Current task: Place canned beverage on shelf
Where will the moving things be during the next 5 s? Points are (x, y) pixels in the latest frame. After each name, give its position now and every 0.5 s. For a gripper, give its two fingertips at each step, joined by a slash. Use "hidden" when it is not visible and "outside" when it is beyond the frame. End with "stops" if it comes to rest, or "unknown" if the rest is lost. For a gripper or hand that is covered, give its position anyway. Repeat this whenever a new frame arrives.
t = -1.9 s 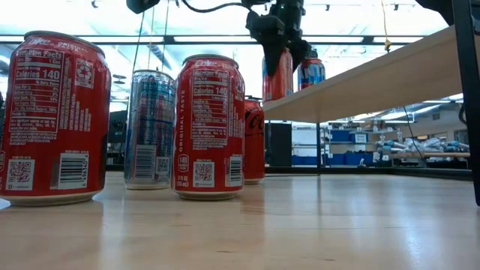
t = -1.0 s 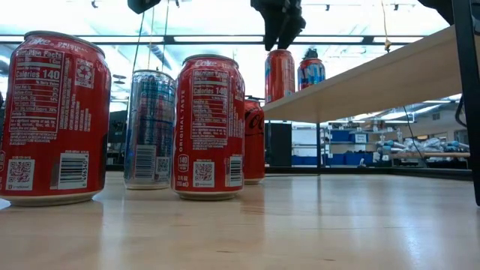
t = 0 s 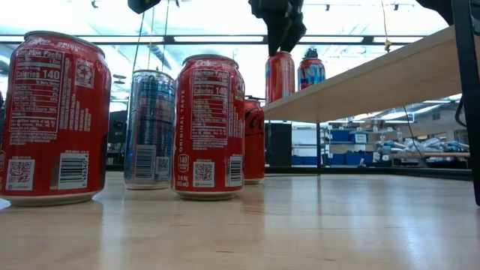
robot's right gripper: (271, 57)/(282, 63) (267, 49)/(280, 59) (265, 54)/(279, 63) (265, 64)/(279, 74) (270, 67)/(274, 75) (273, 66)/(269, 73) (272, 58)/(269, 65) (251, 46)/(259, 52) (263, 59)/(270, 61) (270, 59)/(275, 62) (256, 19)/(265, 35)

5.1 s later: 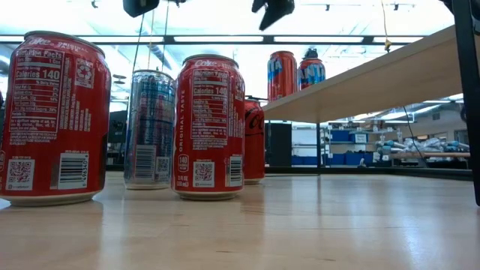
silver and blue slim can: (150, 130) (150, 130) (150, 130) (150, 130) (150, 130) (150, 130) (150, 130) (152, 120) (160, 71) (236, 33) (287, 19)
robot's left gripper: (183, 3)/outside outside outside outside outside outside outside outside outside outside outside
robot's right gripper: (253, 11)/(260, 29) outside/(244, 9) (207, 5)/(219, 35) (195, 60)/(199, 74) (159, 39)/(169, 62) (137, 48)/(150, 69) (141, 78)/(151, 94) (143, 88)/(150, 98) (151, 29)/(157, 46) outside/(235, 9) outside/(281, 6)

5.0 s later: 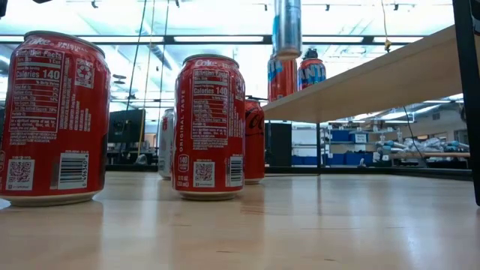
silver and blue slim can: (287, 19) (317, 43) (340, 67) (340, 67) (340, 67) (340, 67) (340, 67) (339, 67) (338, 67) (334, 66) (331, 67)
robot's right gripper: outside/(281, 6) (314, 19)/(310, 30) (333, 50)/(333, 58) (332, 51)/(332, 61) (343, 42)/(343, 54) (332, 43)/(344, 57) (320, 58)/(342, 69) (322, 59)/(341, 69) (332, 57)/(331, 65) (333, 56)/(322, 62) (334, 53)/(323, 63)

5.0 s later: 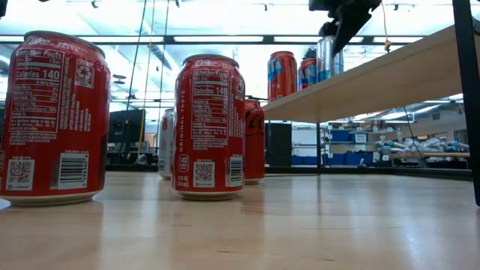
robot's right gripper: (334, 53)/(323, 63) (345, 52)/(336, 61) (339, 54)/(337, 65) (343, 66)/(340, 67) (336, 55)/(342, 66) (321, 51)/(338, 62) (308, 55)/(326, 64) (317, 62)/(331, 68) (321, 65)/(330, 68) (329, 59)/(333, 66) (337, 59)/(339, 67)

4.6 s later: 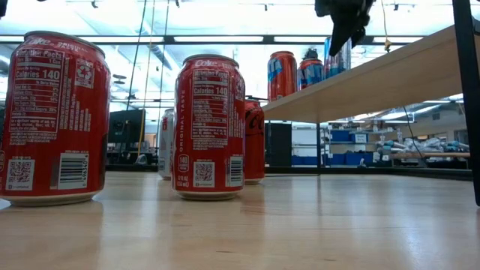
robot's right gripper: (330, 57)/(333, 64) (337, 59)/(339, 66) (336, 57)/(339, 66) (352, 59)/(352, 68) (353, 63)/(353, 69) (350, 63)/(352, 69) (371, 53)/(376, 66) outside/(376, 31) outside/(320, 21) outside/(236, 17) (204, 23)/(212, 47)

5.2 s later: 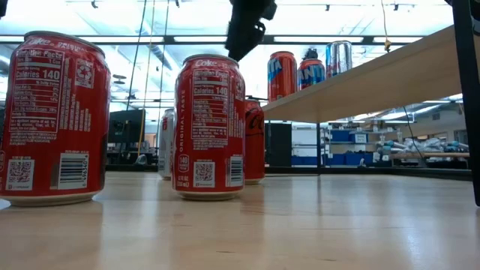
light blue slim can: hidden hidden hidden hidden (209, 97) (226, 73) (253, 44) (275, 27) (292, 38) (309, 53) (315, 58)
red Coke Zero can with black lettering: (246, 141) (246, 141) (246, 141) (246, 141) (246, 141) (257, 141) (264, 142) stops
robot's right gripper: (229, 48)/(230, 65) (214, 46)/(209, 61) (203, 87)/(196, 93) (205, 95)/(203, 102) (196, 70)/(204, 84) (215, 36)/(231, 51) (235, 9)/(250, 27) outside/(287, 10) (282, 12)/(292, 25) (303, 32)/(317, 42) (303, 37)/(319, 47)

